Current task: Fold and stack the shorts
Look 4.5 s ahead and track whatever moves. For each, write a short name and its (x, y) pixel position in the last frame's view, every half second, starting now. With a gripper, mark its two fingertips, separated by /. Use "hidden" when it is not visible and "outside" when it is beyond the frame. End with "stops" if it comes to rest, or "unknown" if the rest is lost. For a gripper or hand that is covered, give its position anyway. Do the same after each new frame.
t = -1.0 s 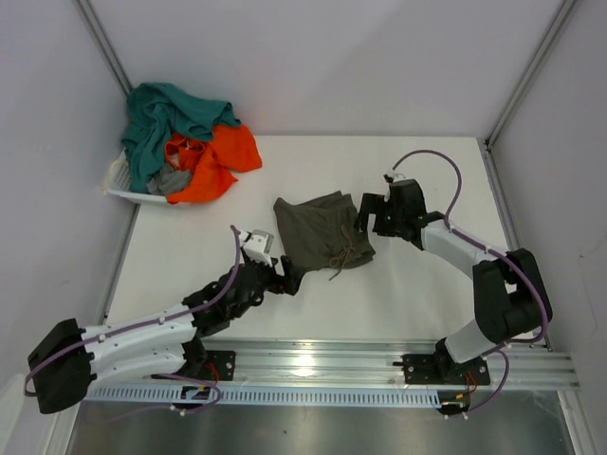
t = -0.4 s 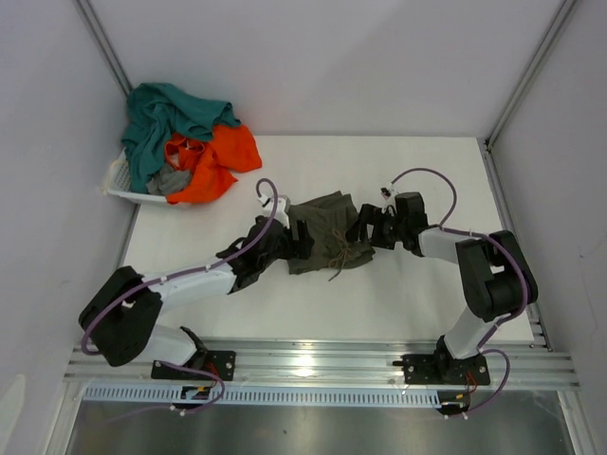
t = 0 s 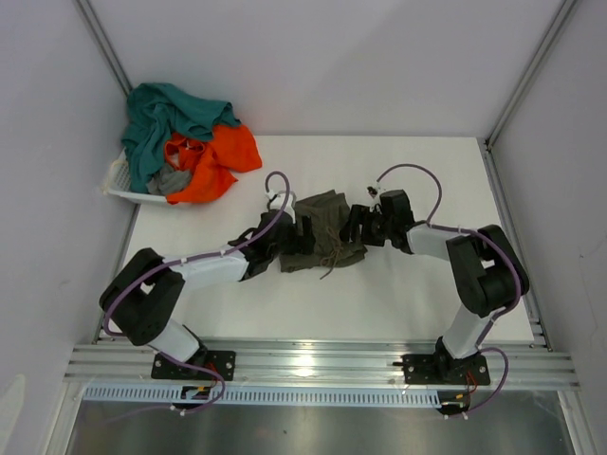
olive green folded shorts: (315, 232) (306, 230) (323, 216) (419, 178) (435, 185) (444, 177) (459, 169) (463, 158) stops
robot's left gripper: (287, 237)/(314, 239) (278, 237)/(305, 239) (267, 245)/(294, 247) (269, 253)/(294, 256) (272, 253)/(297, 256) (272, 256)/(297, 260) (274, 258)/(299, 262) (279, 256)/(303, 261) (280, 259)/(304, 266) (271, 266)/(295, 273)
robot's right gripper: (339, 238)/(357, 240) (336, 232)/(339, 232) (359, 220)/(359, 220) (453, 191)/(453, 191) (447, 219)/(447, 219) (447, 208)/(447, 208) (459, 196)/(459, 196) (468, 175)/(463, 183) (479, 177)/(468, 203) (445, 163)/(464, 185)

